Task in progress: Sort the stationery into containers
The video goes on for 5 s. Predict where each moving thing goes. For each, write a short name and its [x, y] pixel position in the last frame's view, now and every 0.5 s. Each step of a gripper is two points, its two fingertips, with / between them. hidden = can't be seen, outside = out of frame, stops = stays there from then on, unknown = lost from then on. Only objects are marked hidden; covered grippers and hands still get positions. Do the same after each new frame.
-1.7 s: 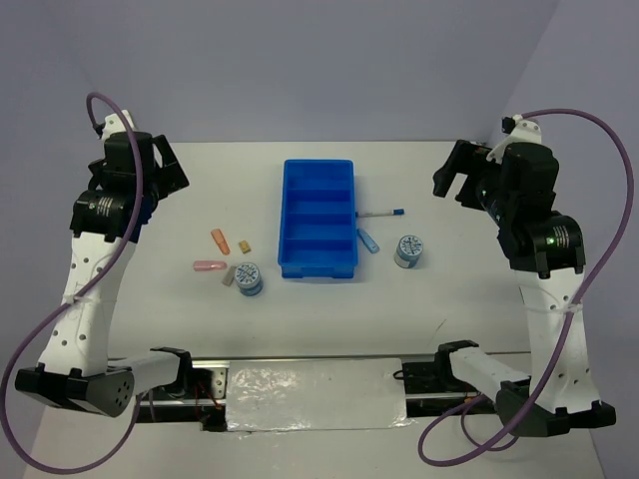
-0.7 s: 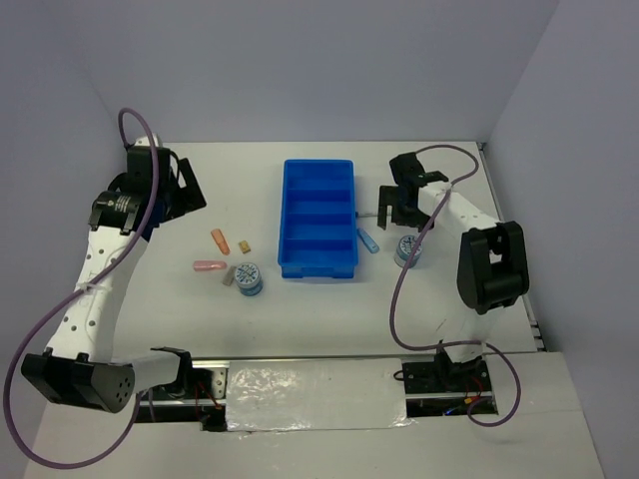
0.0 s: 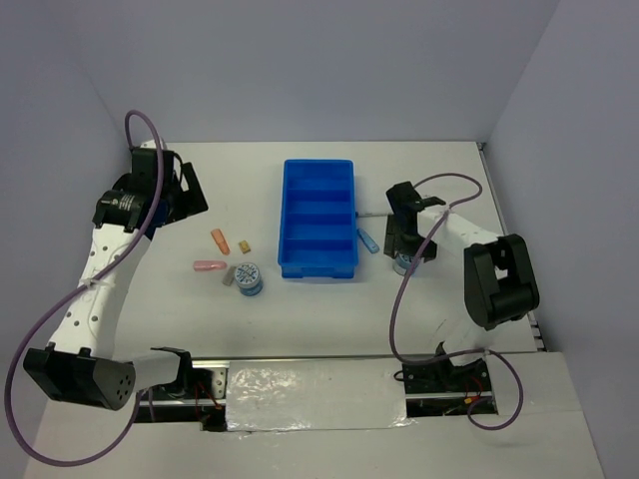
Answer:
blue jar with patterned lid: [406, 260] [369, 196] [334, 161] [334, 172] stops
robot's left gripper: [163, 215]/[199, 203] [165, 216]/[201, 204] [176, 218]/[212, 210] [191, 231]/[225, 226] [215, 238]/[248, 237] [229, 249]/[261, 251] [231, 267]/[263, 269] [236, 272]/[260, 272] [232, 273]/[263, 273] [222, 257]/[256, 255] [196, 239]/[233, 232]
robot's right gripper: [396, 256]/[424, 259] [378, 204]/[403, 209] [321, 164]/[344, 165] [323, 174]/[345, 174] [320, 169]/[349, 168] [325, 150]/[356, 149] [326, 170]/[357, 167] [319, 171]/[349, 168] [318, 151]/[349, 150] [316, 157]/[346, 155] [319, 170]/[348, 168]

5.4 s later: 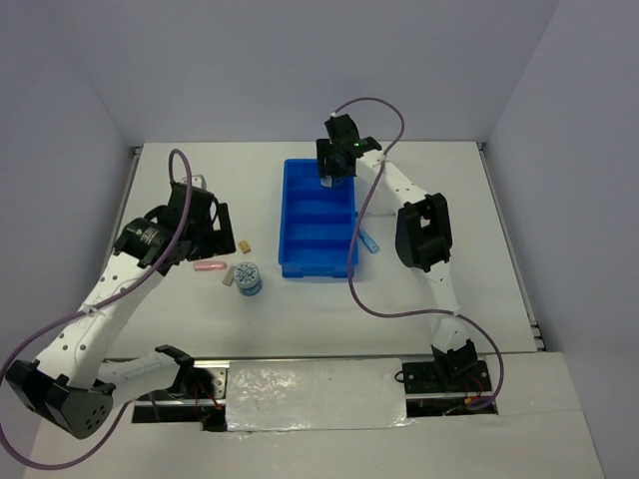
blue jar with patterned lid: [249, 279] [249, 279] [249, 279] [249, 279] [249, 279] [249, 279] [249, 276] [266, 237] [306, 164] [310, 174] [310, 178]
robot's left gripper: [192, 250]/[230, 244] [190, 256]/[228, 250] [195, 257]/[232, 252] [199, 256]/[236, 251] [201, 255]/[237, 250] [219, 274]/[252, 271] [230, 279]/[259, 277] [247, 217]/[273, 214] [294, 174]/[317, 174] [298, 169]/[320, 170] [293, 168]/[321, 169]
robot's right gripper: [323, 175]/[344, 174] [322, 169]/[343, 166] [320, 170]/[340, 163] [321, 171]/[341, 163] [322, 167]/[349, 158] [340, 132]/[374, 128] [347, 177]/[380, 173] [351, 171]/[386, 167] [353, 188]/[387, 186] [360, 201]/[394, 198] [376, 192]/[407, 202]

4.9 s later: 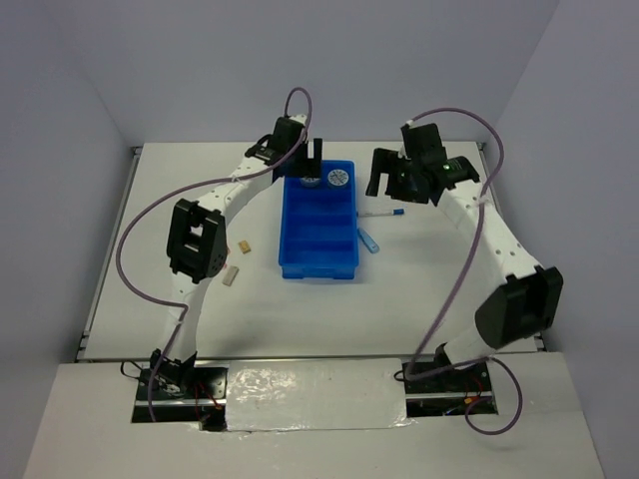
white marker with blue cap: [380, 213] [380, 213] [383, 214] [385, 211] [345, 180] [327, 175] [323, 187] [320, 199] stops
robot's left gripper: [293, 172]/[321, 173] [274, 144]/[307, 144] [255, 206]/[287, 209] [243, 207]/[276, 211] [233, 221]/[266, 223] [208, 233]/[243, 230] [203, 242]/[238, 241] [203, 245]/[237, 245] [187, 248]/[222, 240] [198, 245]/[230, 234] [203, 242]/[235, 232]
robot's right gripper: [369, 193]/[402, 198] [379, 201]/[399, 215] [379, 207]/[392, 219] [408, 215]/[408, 216] [362, 161]/[364, 164] [331, 177]/[332, 181] [324, 194]/[325, 197] [322, 177]/[331, 200] [398, 170]/[424, 184] [371, 249]/[396, 245] [368, 249]/[389, 242]

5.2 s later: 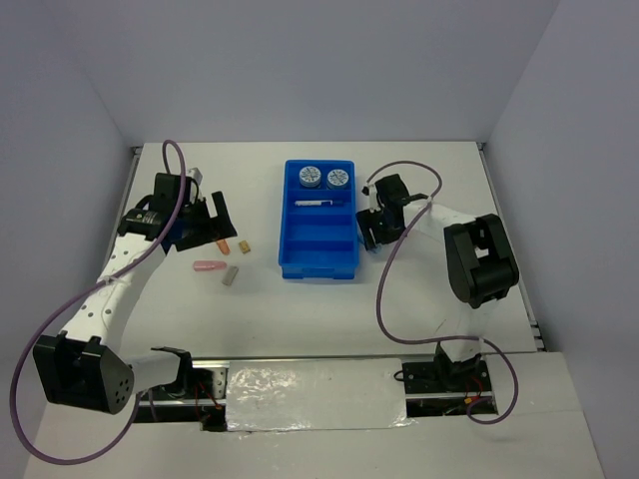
blue highlighter: [368, 244] [373, 226] [357, 208] [322, 209] [323, 230] [319, 236] stops
pink highlighter: [210, 265] [210, 265] [210, 265] [210, 265] [210, 265] [210, 265] [207, 268] [224, 245] [274, 207] [317, 216] [326, 231]
robot's left gripper: [203, 242]/[235, 232] [201, 243]/[233, 234] [193, 244]/[225, 232] [179, 246]/[211, 232] [177, 257]/[208, 242] [185, 273]/[210, 253] [194, 277]/[211, 260] [190, 251]/[197, 243] [271, 203]/[277, 194] [306, 208]/[313, 200] [308, 222]/[325, 202]
robot's right gripper: [367, 248]/[386, 241] [374, 237]/[382, 235] [363, 200]/[372, 197] [328, 221]/[334, 215] [324, 227]/[336, 216] [310, 203]/[329, 187] [313, 230]/[333, 211] [321, 229]/[342, 209] [331, 221]/[355, 202] [350, 220]/[377, 200] [356, 226]/[383, 205]

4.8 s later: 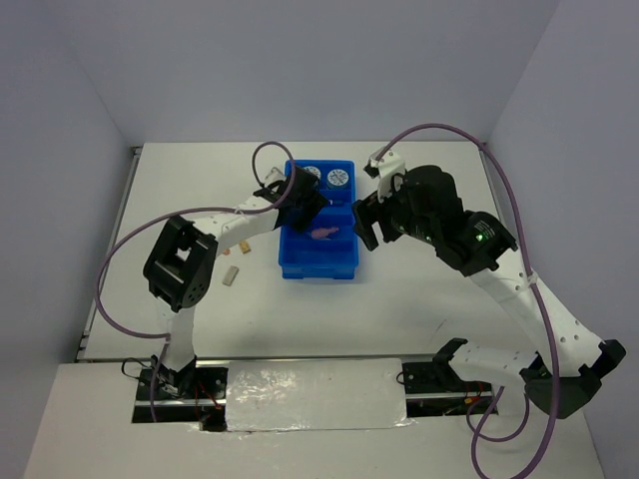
orange highlighter: [220, 242] [220, 242] [220, 242] [220, 242] [226, 236] [293, 179] [323, 207] [333, 233] stops
robot's left gripper: [309, 223]/[324, 205] [247, 184]/[271, 160] [203, 238]/[231, 226] [205, 246]/[226, 236] [215, 239]/[224, 235] [293, 171]/[302, 172] [323, 206]/[332, 210] [309, 210]/[332, 219] [227, 205]/[259, 201] [218, 275]/[247, 272] [227, 278]/[240, 276]
robot's right gripper: [354, 227]/[382, 206] [352, 227]/[379, 206] [343, 231]/[369, 211] [338, 234]/[363, 214] [334, 226]/[359, 206] [337, 221]/[363, 201] [351, 231]/[378, 212] [355, 233]/[383, 213] [347, 233]/[374, 213] [336, 236]/[361, 216] [334, 236]/[358, 217]

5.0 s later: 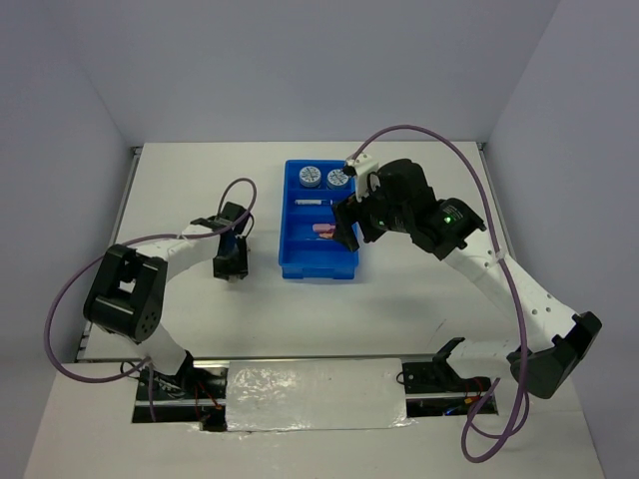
grey eraser: [234, 274] [231, 271] hidden [323, 260] stops
small yellow eraser: [245, 246] [245, 246] [245, 246] hidden [245, 246] [245, 246] [245, 246] hidden hidden [318, 255] [318, 255]
robot's left gripper: [227, 278]/[240, 276] [246, 228]/[254, 228] [304, 227]/[310, 232] [303, 241]/[319, 259] [216, 185]/[248, 174] [230, 241]/[256, 232] [239, 250]/[245, 247] [276, 204]/[283, 205] [307, 232]/[318, 238] [285, 217]/[314, 227] [147, 214]/[183, 198]
robot's right gripper: [334, 236]/[358, 217] [337, 234]/[362, 214] [341, 227]/[368, 207] [356, 231]/[384, 210] [355, 230]/[384, 211] [352, 231]/[386, 219] [352, 231]/[386, 219] [353, 230]/[388, 217] [352, 229]/[386, 216] [362, 219]/[398, 210] [443, 203]/[486, 211]

